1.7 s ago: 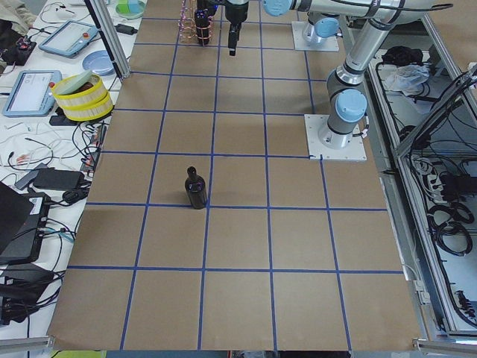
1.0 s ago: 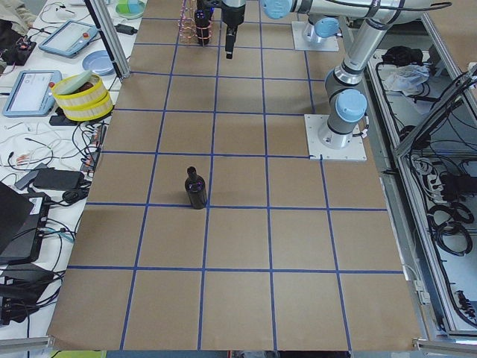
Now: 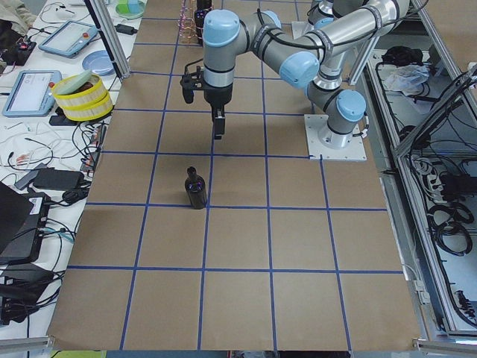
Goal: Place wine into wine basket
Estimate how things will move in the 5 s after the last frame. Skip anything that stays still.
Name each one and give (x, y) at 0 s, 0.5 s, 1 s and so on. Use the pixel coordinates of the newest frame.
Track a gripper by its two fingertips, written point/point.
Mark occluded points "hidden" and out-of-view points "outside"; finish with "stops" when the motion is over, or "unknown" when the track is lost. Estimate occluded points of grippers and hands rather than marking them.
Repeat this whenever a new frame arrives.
dark wine bottle: (196, 190) (196, 190) (196, 190) (196, 190) (196, 190) (196, 190) (196, 190) (196, 190) (196, 187) (195, 179) (194, 170)
robot's left gripper: (218, 138)/(215, 118) (205, 174)/(202, 152) (191, 185)/(189, 162) (189, 186)/(187, 163) (193, 186)/(192, 166) (193, 184)/(192, 168) (193, 183)/(192, 169) (194, 182)/(193, 170) (194, 183)/(193, 172) (195, 183)/(195, 175) (193, 171)/(193, 163)

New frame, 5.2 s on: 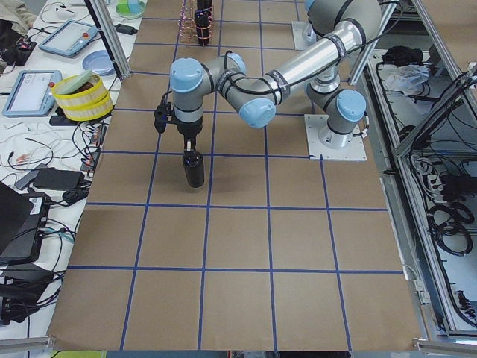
dark wine bottle: (193, 166) (196, 123) (210, 91) (223, 75) (233, 74) (233, 76) (232, 78) (233, 79) stops
robot's left gripper: (192, 156)/(192, 148) (194, 110)/(194, 104) (206, 73)/(206, 67) (229, 60)/(229, 55) (238, 61)/(237, 56) (231, 62)/(230, 57) (231, 65)/(231, 60) stops

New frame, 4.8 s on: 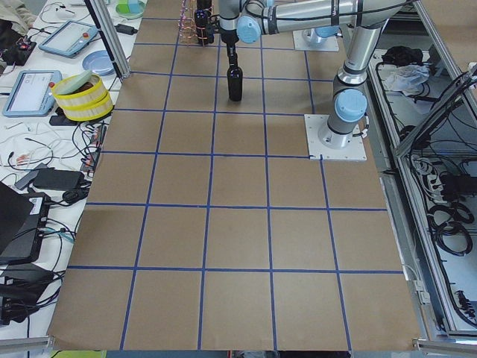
robot's left gripper: (232, 68)/(232, 61) (230, 65)/(229, 57) (219, 61)/(218, 50) (225, 54)/(222, 39) (232, 63)/(227, 47) (234, 77)/(229, 61) (237, 84)/(231, 68) stops
robot's right gripper: outside outside outside outside (219, 26)/(221, 15) (222, 42)/(226, 31) (232, 57)/(235, 45) (237, 65)/(239, 52) (238, 65)/(239, 59) (235, 65)/(235, 60) (234, 63)/(235, 59)

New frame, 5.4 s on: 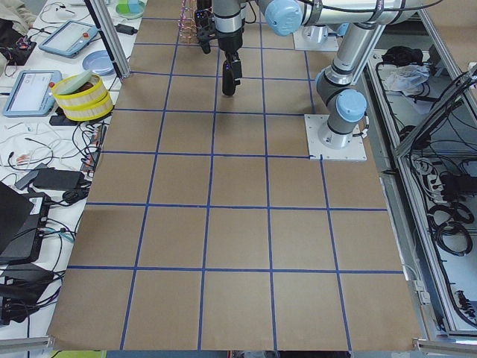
robot's left gripper: (237, 85)/(231, 69) (237, 85)/(232, 70) (237, 85)/(232, 70) (237, 85)/(232, 70) (237, 85)/(232, 70) (238, 85)/(232, 70) (238, 85)/(232, 70) (240, 85)/(234, 69) (242, 82)/(235, 67) (239, 63)/(233, 50) (221, 48)/(218, 34)
robot's right gripper: (233, 59)/(234, 55) (230, 53)/(232, 48) (225, 23)/(226, 18) outside outside outside outside outside outside outside outside

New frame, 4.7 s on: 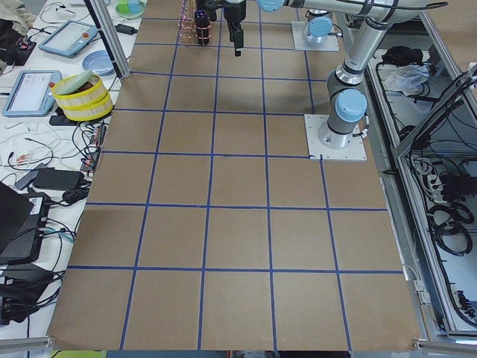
robot's left gripper: (238, 57)/(233, 44) (214, 45)/(211, 30) (209, 46)/(208, 29) (216, 47)/(214, 31) (218, 49)/(216, 33) (218, 50)/(216, 34) stops

